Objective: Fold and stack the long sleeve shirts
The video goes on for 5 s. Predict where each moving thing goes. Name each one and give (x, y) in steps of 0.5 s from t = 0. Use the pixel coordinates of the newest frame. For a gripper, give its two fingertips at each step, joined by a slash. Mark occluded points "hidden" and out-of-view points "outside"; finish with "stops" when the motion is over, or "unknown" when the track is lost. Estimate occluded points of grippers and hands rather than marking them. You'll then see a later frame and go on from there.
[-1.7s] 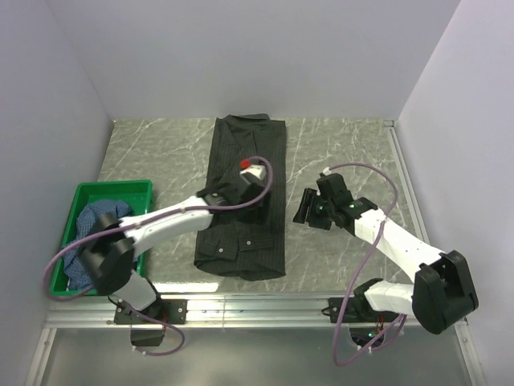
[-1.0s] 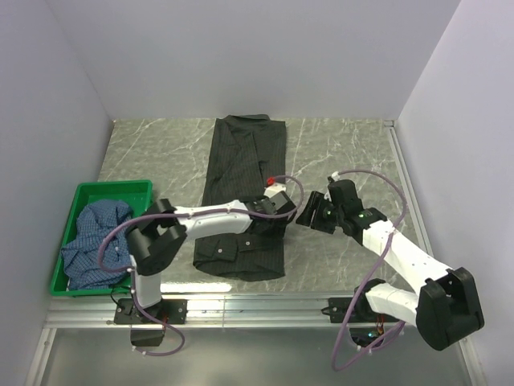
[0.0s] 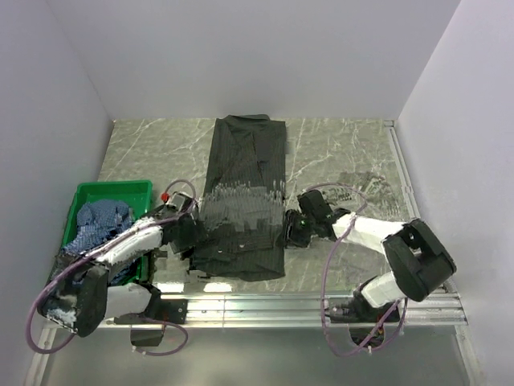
dark pinstriped shirt: (245, 199) (250, 199) (251, 199) (251, 202) (251, 206) (251, 199) (250, 178) (249, 171) (249, 167) stops
robot's left gripper: (189, 247)/(207, 239) (205, 244)/(218, 237) (206, 254)/(221, 245) (215, 264)/(227, 257) (219, 269)/(219, 269) (216, 243)/(216, 243) (212, 201)/(212, 201) (217, 190)/(217, 190) (215, 184)/(220, 180) (203, 169)/(220, 156) (167, 174)/(190, 162)
robot's right gripper: (276, 243)/(284, 246) (287, 240)/(287, 240) (287, 241)/(299, 245) (282, 253)/(292, 256) (292, 261)/(292, 261) (288, 238)/(288, 238) (283, 195)/(283, 195) (282, 190)/(282, 190) (281, 184)/(283, 185) (286, 163)/(300, 167) (258, 206)/(268, 197)

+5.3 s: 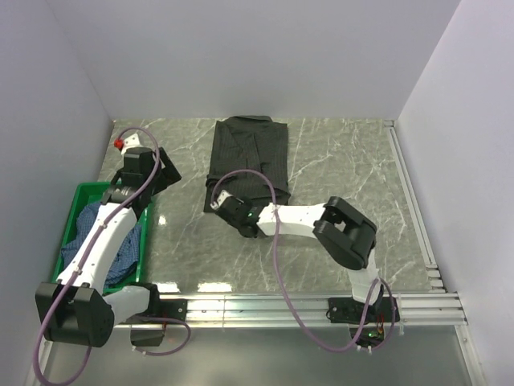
robot's left gripper: (151, 185)/(175, 173) (151, 188)/(175, 175) (151, 188)/(175, 175) (151, 188)/(175, 175) (151, 190)/(175, 177) (150, 191)/(173, 178) (144, 194)/(166, 179) (146, 195)/(168, 180) (148, 195)/(169, 180) (148, 195)/(170, 180) (152, 195)/(173, 181)
robot's right gripper: (257, 223)/(264, 212) (257, 211)/(263, 201) (258, 200)/(258, 200) (262, 173)/(262, 173) (255, 154)/(260, 148) (246, 161)/(254, 153) (214, 202)/(222, 194) (222, 216)/(228, 208) (227, 207)/(227, 207) (234, 180)/(234, 180) (237, 151)/(245, 144)

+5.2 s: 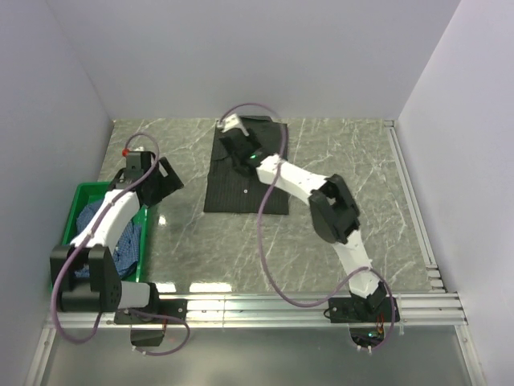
dark pinstriped shirt: (248, 167) (248, 167) (248, 167) (248, 166) (249, 178) (249, 202) stops
robot's left gripper: (162, 199)/(182, 186) (192, 211)/(211, 199) (204, 208)/(218, 197) (216, 203)/(216, 203) (215, 216)/(215, 216) (202, 237)/(219, 226) (225, 216)/(232, 212) (225, 232)/(233, 228) (225, 231)/(234, 227) (215, 223)/(224, 218) (218, 245)/(221, 243)
robot's right gripper: (248, 154)/(260, 147) (282, 190)/(297, 194) (277, 207)/(288, 215) (280, 208)/(280, 208) (285, 204)/(285, 204) (288, 227)/(297, 230) (255, 200)/(260, 201) (245, 198)/(249, 198) (254, 183)/(258, 183) (228, 184)/(233, 184) (216, 218)/(220, 218)

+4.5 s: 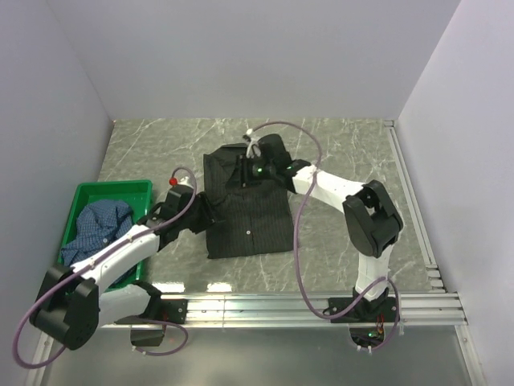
dark pinstriped shirt: (247, 201) (248, 201) (249, 199) (250, 199) (251, 196) (253, 193) (253, 191) (254, 189) stops
robot's left gripper: (215, 223)/(224, 218) (218, 245)/(221, 244) (220, 245)/(222, 244) (219, 227)/(230, 221) (224, 209)/(227, 207) (226, 198)/(233, 193) (222, 227)/(232, 221) (223, 236)/(231, 231) (224, 221)/(232, 216) (223, 235)/(231, 230) (222, 179)/(236, 176)
robot's right gripper: (225, 187)/(231, 187) (215, 217)/(220, 217) (224, 193)/(228, 194) (241, 171)/(246, 172) (261, 196)/(266, 197) (272, 189)/(276, 191) (251, 225)/(254, 225) (260, 232)/(263, 233) (270, 220)/(274, 221) (290, 229)/(294, 231) (285, 210)/(291, 212)

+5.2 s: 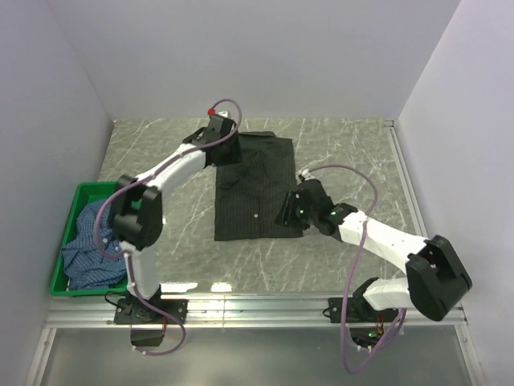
dark pinstriped shirt: (257, 187) (257, 187) (247, 188) (238, 190) (236, 191) (236, 191) (236, 191) (238, 192) (242, 196) (247, 201) (271, 196)
robot's left gripper: (227, 162)/(241, 160) (216, 172)/(227, 169) (206, 205)/(215, 200) (205, 220)/(225, 214) (264, 218)/(284, 229) (280, 227)/(291, 238) (283, 233)/(283, 233) (286, 226)/(286, 226) (297, 230)/(297, 230) (288, 226)/(302, 230) (224, 184)/(238, 182)
robot's right gripper: (276, 221)/(284, 222) (273, 231)/(283, 233) (292, 198)/(301, 200) (296, 182)/(307, 183) (320, 184)/(340, 195) (326, 197)/(345, 211) (312, 202)/(326, 217) (292, 199)/(301, 216) (284, 197)/(290, 210) (292, 208)/(292, 208) (315, 189)/(315, 189)

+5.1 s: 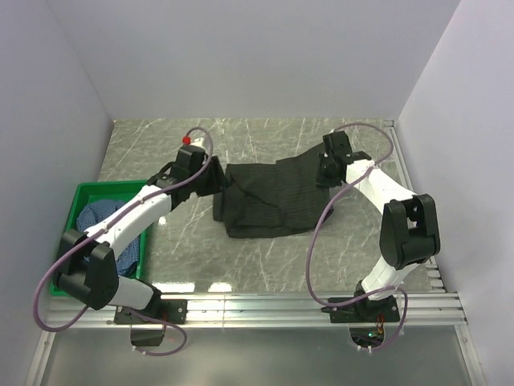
dark pinstriped shirt: (275, 195) (275, 197) (268, 198) (265, 198) (262, 198) stops
robot's left gripper: (218, 189)/(230, 186) (224, 208)/(232, 204) (230, 209)/(230, 209) (230, 211)/(230, 211) (230, 212)/(230, 212) (231, 213)/(231, 212) (231, 213)/(231, 213) (231, 213)/(231, 213) (231, 214)/(231, 214) (226, 212)/(229, 210) (225, 195)/(234, 189)
robot's right gripper: (319, 185)/(319, 185) (316, 174)/(316, 174) (291, 174)/(291, 174) (265, 188)/(269, 185) (245, 191)/(252, 188) (246, 198)/(256, 194) (254, 195)/(254, 195) (246, 186)/(246, 186) (238, 196)/(238, 196) (235, 191)/(245, 190) (268, 188)/(276, 191)

